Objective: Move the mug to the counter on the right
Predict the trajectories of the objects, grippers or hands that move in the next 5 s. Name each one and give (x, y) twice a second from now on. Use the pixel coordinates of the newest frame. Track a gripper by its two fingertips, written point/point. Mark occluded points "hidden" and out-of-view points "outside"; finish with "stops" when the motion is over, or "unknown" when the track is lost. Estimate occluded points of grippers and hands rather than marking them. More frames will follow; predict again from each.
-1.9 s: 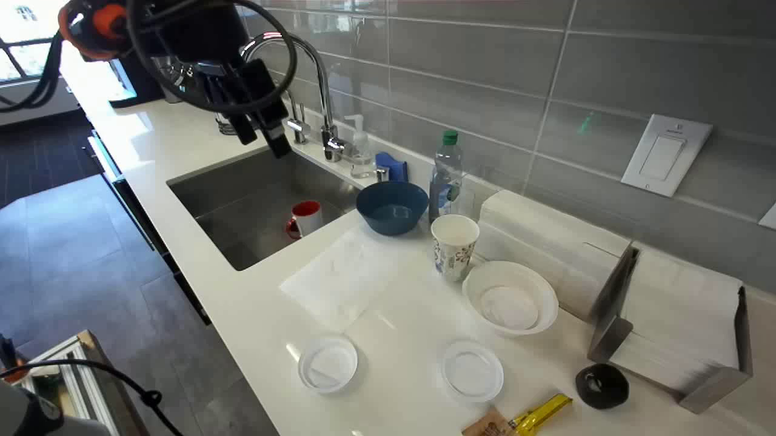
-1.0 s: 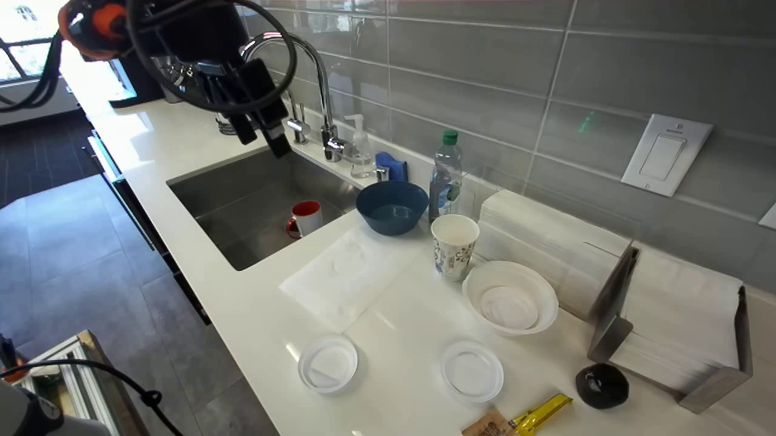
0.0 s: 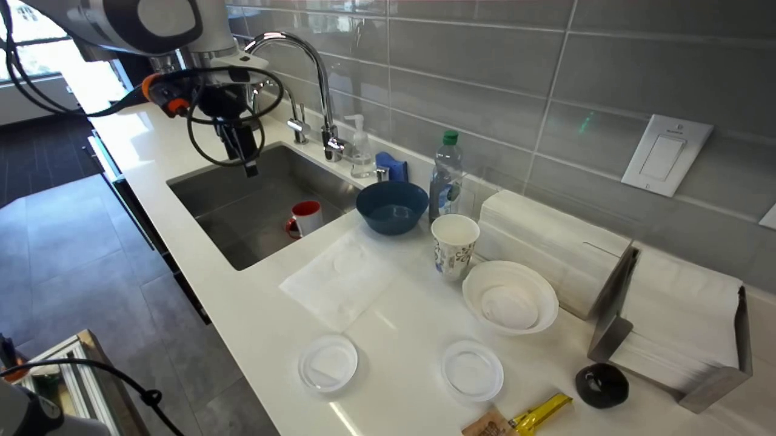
gripper: (253, 175)/(237, 159) (263, 193)/(246, 183) (270, 197)/(252, 187) (271, 198)/(252, 188) (275, 216)/(256, 204) (282, 230)/(264, 218) (290, 232)/(274, 221) (294, 234)/(282, 224) (291, 234)/(287, 230) stops

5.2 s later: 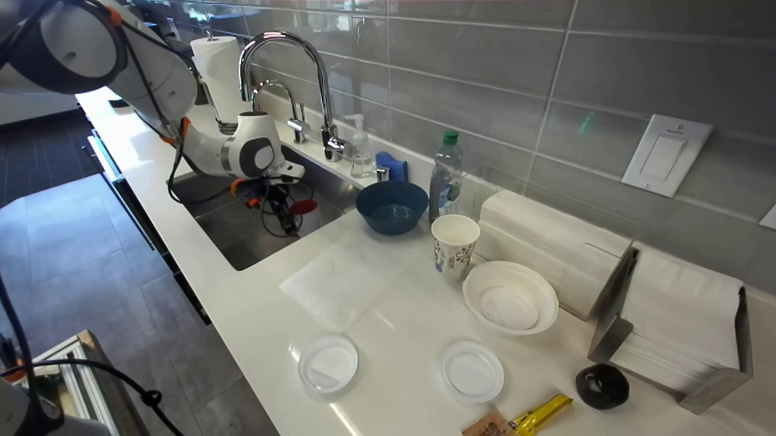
white mug with red interior and handle: (304, 218) (301, 210) (290, 193) (287, 193) (292, 199) (308, 214) (325, 225) (338, 228) (351, 231) stops
gripper: (289, 232)/(286, 229) (286, 221)/(284, 218) (271, 204)/(269, 202) (260, 202)/(258, 198) (263, 207)/(263, 202) (275, 226)/(276, 219) (295, 242)/(296, 235) (313, 253)/(313, 246) (327, 245)/(326, 239) (330, 246)/(326, 233) (309, 236)/(301, 213)

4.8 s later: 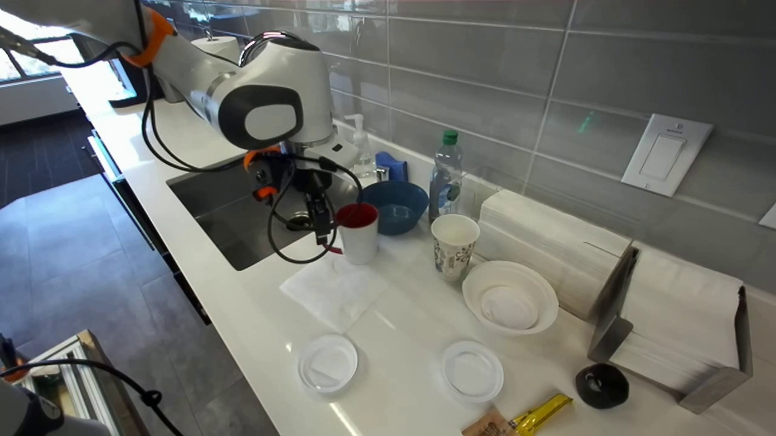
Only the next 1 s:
gripper: (322, 243)/(315, 223) (284, 223)/(277, 200) (256, 219)/(250, 203)

